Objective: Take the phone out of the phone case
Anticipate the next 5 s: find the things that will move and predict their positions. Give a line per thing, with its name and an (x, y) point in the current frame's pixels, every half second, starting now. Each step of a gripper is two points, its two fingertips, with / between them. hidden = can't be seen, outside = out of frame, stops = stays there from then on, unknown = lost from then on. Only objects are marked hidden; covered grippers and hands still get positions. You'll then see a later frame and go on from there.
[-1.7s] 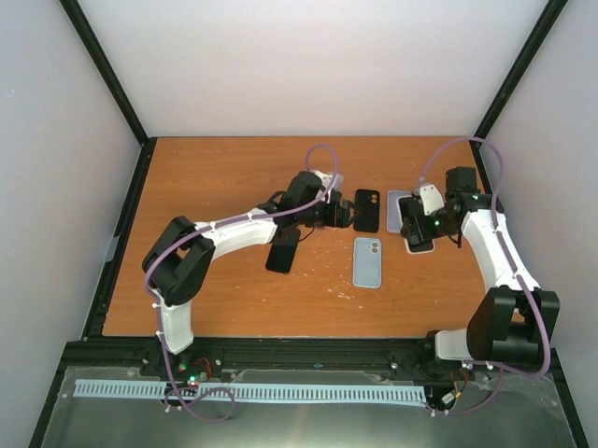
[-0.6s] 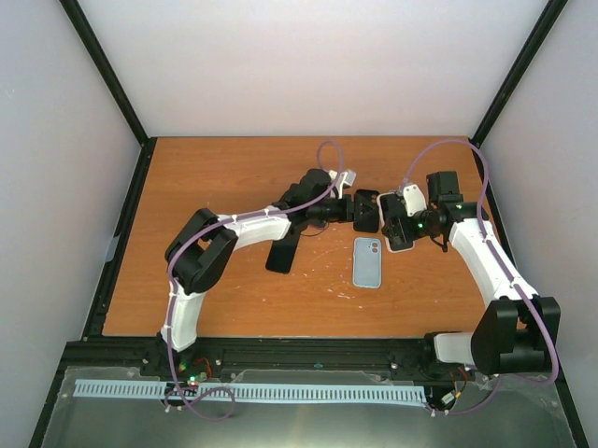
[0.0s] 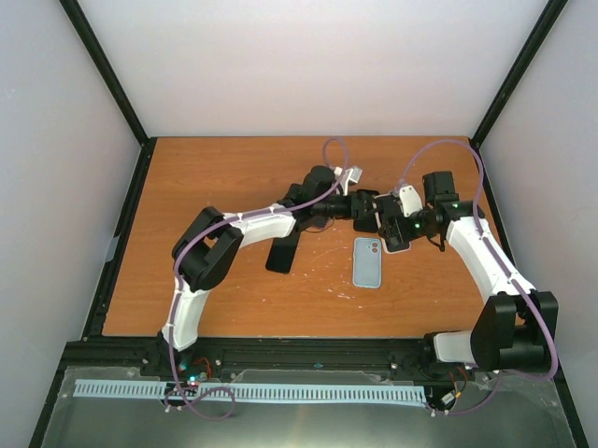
dark phone with magenta edge: (392, 223) (392, 220) (376, 219) (351, 232) (348, 241) (348, 238) (347, 234) (349, 235) (349, 237) (347, 240) (346, 244)
off-white phone case: (392, 223) (392, 220) (376, 219) (351, 232) (348, 241) (348, 238) (347, 234) (349, 235) (349, 237) (347, 240) (346, 244)
robot's left gripper: (375, 209)/(384, 208) (385, 209)/(387, 208) (369, 199)/(371, 198) (340, 225)/(340, 226) (340, 228)/(340, 229) (342, 222)/(341, 228) (342, 224)/(342, 226) (345, 224)/(344, 225) (348, 225)/(347, 225) (347, 229)/(346, 229) (344, 230)/(343, 230)
robot's right gripper: (380, 233)/(404, 224) (383, 231)/(407, 222) (379, 223)/(410, 212) (376, 228)/(394, 213) (357, 253)/(358, 247) (356, 244)/(357, 242) (356, 242)/(356, 240) (358, 253)/(359, 240) (360, 270)/(360, 258) stops

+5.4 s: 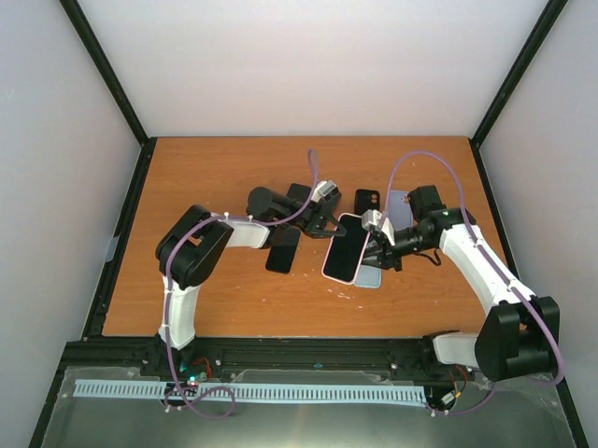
dark phone with magenta edge: (346, 248) (348, 220) (348, 225) (343, 222) (340, 217) (344, 209) (351, 203) (357, 202) (365, 214) (372, 217) (375, 214)
off-white phone case: (346, 248) (348, 220) (348, 225) (343, 222) (340, 217) (344, 209) (351, 203) (357, 202) (365, 214) (372, 217) (375, 215)
robot's left gripper: (346, 235)/(346, 234) (343, 207)/(343, 208) (343, 210)/(342, 211) (339, 211)/(338, 211) (336, 206)/(335, 207) (340, 201)/(340, 201) (346, 195)/(345, 196) (350, 192)/(352, 191) (324, 185)/(340, 184) (362, 224)/(379, 237) (367, 229)/(381, 241)
robot's right gripper: (355, 261)/(355, 252) (360, 278)/(359, 261) (357, 268)/(357, 255) (354, 260)/(354, 252) (351, 252)/(352, 246) (353, 236)/(357, 230) (357, 211)/(361, 206) (360, 216)/(360, 216) (369, 230)/(370, 230) (378, 226)/(380, 227) (379, 225)/(381, 226)

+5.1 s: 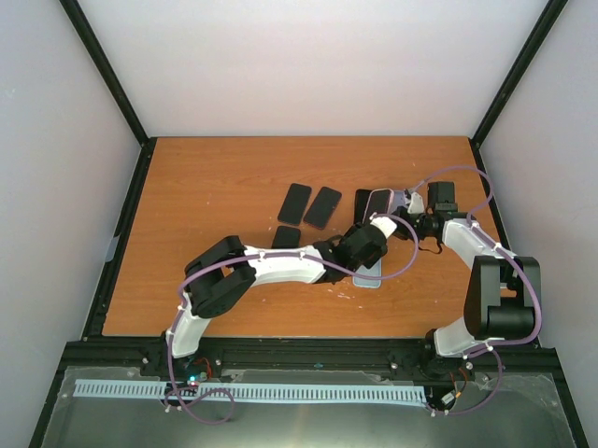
dark phone with magenta edge: (376, 214) (373, 212) (370, 211) (362, 208) (352, 200) (325, 209) (317, 232) (312, 243) (310, 247) stops
off-white phone case: (376, 215) (374, 213) (371, 212) (372, 213) (372, 211) (390, 218) (405, 232) (402, 250) (400, 255) (399, 258) (400, 265)
robot's left gripper: (367, 228)/(380, 239) (361, 220)/(376, 232) (366, 219)/(371, 224) (365, 218)/(366, 220) (343, 199)/(345, 200) (325, 205)/(327, 206) (316, 241)/(318, 242) (316, 253)/(318, 254) (309, 265)/(314, 270) (309, 265)/(317, 273) (308, 256)/(323, 267)
robot's right gripper: (379, 224)/(381, 225) (377, 223)/(378, 224) (373, 221)/(374, 222) (372, 221)/(373, 222) (374, 221)/(375, 222) (408, 212)/(410, 213) (412, 243)/(414, 243) (409, 262)/(411, 262) (405, 264)/(409, 265) (406, 268)/(408, 268) (405, 273)/(413, 276)

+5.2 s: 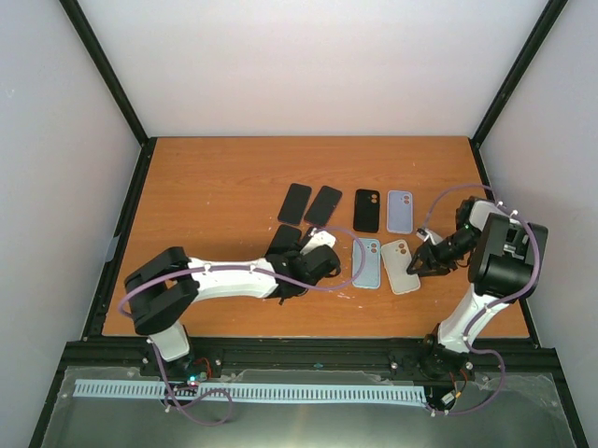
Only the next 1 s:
robot's left gripper: (301, 247)/(318, 257) (286, 232)/(306, 241) (266, 221)/(288, 225)
robot's right gripper: (408, 273)/(418, 276) (419, 262)/(431, 263) (418, 240)/(429, 239)

